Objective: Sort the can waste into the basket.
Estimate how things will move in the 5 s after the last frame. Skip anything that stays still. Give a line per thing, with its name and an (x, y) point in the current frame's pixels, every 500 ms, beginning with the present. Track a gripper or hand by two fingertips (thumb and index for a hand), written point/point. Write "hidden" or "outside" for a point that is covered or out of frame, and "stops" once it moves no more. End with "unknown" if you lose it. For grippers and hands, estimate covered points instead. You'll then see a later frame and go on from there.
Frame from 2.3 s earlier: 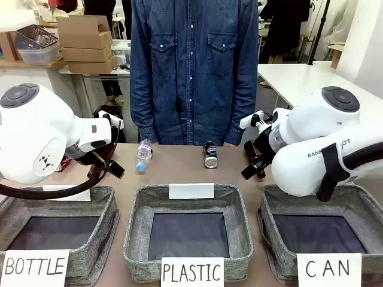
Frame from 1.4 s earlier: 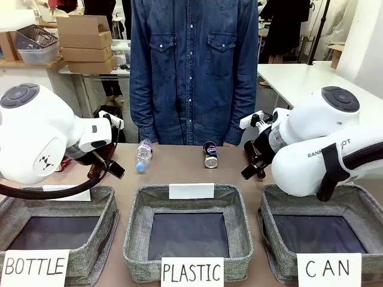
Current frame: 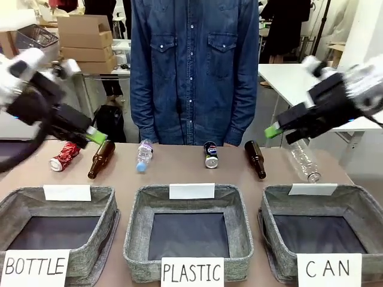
brown glass bottle: (102, 158) (102, 158) (102, 158) (101, 158) (129, 130) (169, 71) (154, 78) (93, 151) (59, 211) (47, 229) (39, 231)
hand on the left: outside outside (142, 127)/(135, 130) (122, 147)/(107, 151) (138, 123)/(123, 135) (165, 68)/(177, 75) (150, 73)/(161, 85) (102, 137)/(85, 161) (68, 199)/(50, 221) (98, 162)/(87, 178) (135, 108)/(130, 117)
robot's left gripper: (98, 140)/(85, 145) (25, 101)/(31, 126) (25, 105)/(31, 130) (24, 104)/(30, 130) (24, 104)/(29, 130) (24, 103)/(29, 129) (24, 103)/(29, 129) (7, 101)/(11, 126) outside outside outside
robot's right gripper: (288, 140)/(269, 131) (347, 119)/(344, 89) (344, 123)/(340, 92) (306, 122)/(285, 103) (252, 145)/(228, 137) (288, 141)/(269, 123) (316, 147)/(298, 126) (274, 143)/(257, 125) (273, 146)/(255, 129) (254, 142)/(235, 128) (253, 142)/(232, 131)

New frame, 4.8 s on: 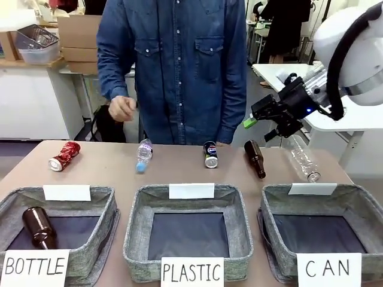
black Pepsi can: (210, 154) (210, 154) (210, 154) (210, 154) (210, 154) (212, 151) (213, 148) (242, 154) (313, 174) (344, 181) (348, 182)
large clear plastic bottle: (302, 158) (302, 158) (302, 158) (302, 158) (302, 158) (305, 154) (308, 150) (285, 128) (224, 78) (195, 61) (188, 86)
hand on the right: (217, 146)/(221, 150) outside outside outside outside outside outside (272, 119)/(286, 126) (226, 78)/(212, 92) (208, 64)/(181, 81) (204, 84)/(178, 99)
robot's left gripper: outside outside outside/(4, 170) outside stops
robot's right gripper: (264, 140)/(244, 126) (231, 147)/(210, 140) (224, 154)/(203, 150) (223, 153)/(202, 151) (212, 155)/(207, 155) (213, 158)/(210, 158) (218, 155)/(209, 155) (239, 162)/(228, 159) (322, 209)/(313, 205) (337, 184)/(328, 176) (350, 189)/(340, 186)

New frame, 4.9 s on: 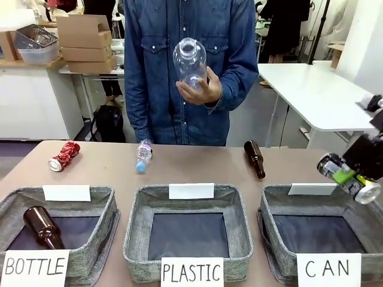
black Pepsi can: (349, 178) (345, 195) (337, 216) (328, 240) stops
small plastic bottle with blue cap: (144, 155) (144, 155) (144, 155) (144, 155) (144, 155) (144, 155) (144, 155) (144, 155) (143, 155) (147, 135) (178, 50)
large clear plastic bottle: (190, 65) (179, 170) (181, 219) (191, 231) stops
hand on the left: outside outside outside outside outside outside outside (148, 137)/(142, 140) (154, 148)/(140, 154) (154, 129)/(144, 139) (167, 47)/(189, 58)
hand on the right: (207, 68)/(177, 83) (190, 151)/(183, 165) (188, 157)/(187, 169) (197, 112)/(190, 121) (222, 145)/(227, 148) (216, 146)/(221, 150) (218, 147)/(223, 151) (221, 148)/(226, 152) outside outside outside
robot's left gripper: outside outside outside outside outside outside outside outside (28, 152)/(17, 161) (36, 148)/(13, 149) (40, 144)/(19, 147)
robot's right gripper: (346, 186)/(337, 181) (354, 189)/(339, 189) (356, 189)/(336, 187) (354, 186)/(332, 181) (333, 133)/(333, 98) (324, 125)/(330, 86) (328, 126)/(332, 87) stops

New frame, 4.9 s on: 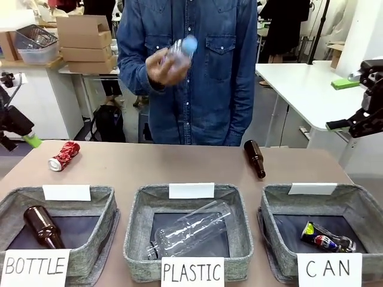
crushed red soda can: (64, 156) (64, 156) (64, 156) (64, 156) (64, 156) (62, 153) (49, 152) (25, 159) (7, 164) (65, 175) (212, 215)
brown glass bottle: (254, 158) (254, 158) (254, 158) (254, 158) (254, 158) (254, 158) (254, 158) (254, 158) (254, 158) (253, 157) (242, 141)
small plastic bottle with blue cap: (177, 56) (175, 52) (158, 152) (152, 216) (154, 233) stops
hand on the left: (167, 51)/(187, 65) (166, 51)/(188, 55) (165, 136)/(166, 146) (171, 188)/(162, 206) (174, 164)/(167, 176) (163, 142)/(158, 146) (154, 143)/(149, 148) outside outside outside outside
hand on the right: outside outside outside (233, 146)/(237, 150) outside outside outside outside (221, 135)/(223, 140) (244, 144)/(261, 150) (234, 135)/(249, 142)
robot's left gripper: (37, 146)/(16, 149) (69, 147)/(49, 149) (74, 157)/(55, 158) (78, 156)/(61, 156) (71, 159)/(67, 159) (72, 160)/(67, 160) (66, 153)/(66, 153) (25, 178)/(25, 178) (5, 192)/(5, 192) (61, 195)/(61, 195) (258, 255)/(258, 255)
robot's right gripper: (328, 126)/(332, 87) (328, 126)/(332, 87) (328, 126)/(332, 87) (328, 126)/(332, 87) (328, 126)/(332, 87) (328, 126)/(332, 87) (328, 126)/(333, 87) (328, 126)/(333, 87) (328, 126)/(333, 87) (332, 130)/(335, 91) outside

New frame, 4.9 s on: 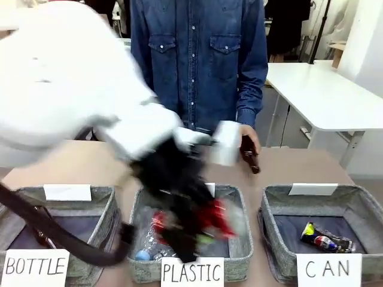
crushed red soda can: (197, 219) (270, 199) (330, 184) (341, 196) (350, 209) (345, 226) (328, 248) stops
black Pepsi can: (328, 240) (328, 240) (328, 240) (328, 240) (328, 240) (327, 234) (326, 224) stops
brown glass bottle: (249, 153) (215, 95) (188, 48) (184, 46) (168, 38) (119, 82) (68, 197) (77, 229) (72, 230) stops
hand on the left: outside outside (169, 110)/(164, 120) (175, 42)/(178, 64) (169, 39)/(174, 58) (134, 85)/(122, 103) (83, 193)/(56, 204) (89, 218)/(66, 232) (103, 182)/(87, 191) (138, 128)/(133, 132) outside
hand on the right: (239, 145)/(258, 152) (217, 94)/(212, 99) (199, 52)/(175, 55) (197, 51)/(174, 61) (197, 51)/(174, 70) outside outside outside outside outside (214, 146)/(219, 151)
robot's left gripper: (217, 248)/(217, 248) (324, 200)/(324, 200) (335, 199)/(335, 199) (359, 220)/(359, 220) (369, 230)/(356, 206) (379, 239)/(361, 208) (377, 239)/(359, 205) (303, 218)/(296, 187) (257, 199)/(251, 172) (246, 191)/(241, 165) (137, 167)/(126, 151)

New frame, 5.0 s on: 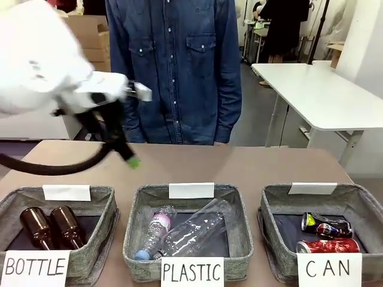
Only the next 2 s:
hand on the right: (214, 146)/(219, 151) (217, 146)/(222, 151) (220, 147)/(224, 151) (222, 147)/(226, 152) (224, 148)/(229, 152)
robot's left gripper: (137, 167)/(126, 151) (78, 156)/(68, 165) (91, 111)/(93, 137) (84, 124)/(90, 147) (85, 115)/(90, 139)
robot's right gripper: outside outside outside (330, 155)/(347, 104) (341, 161)/(366, 105)

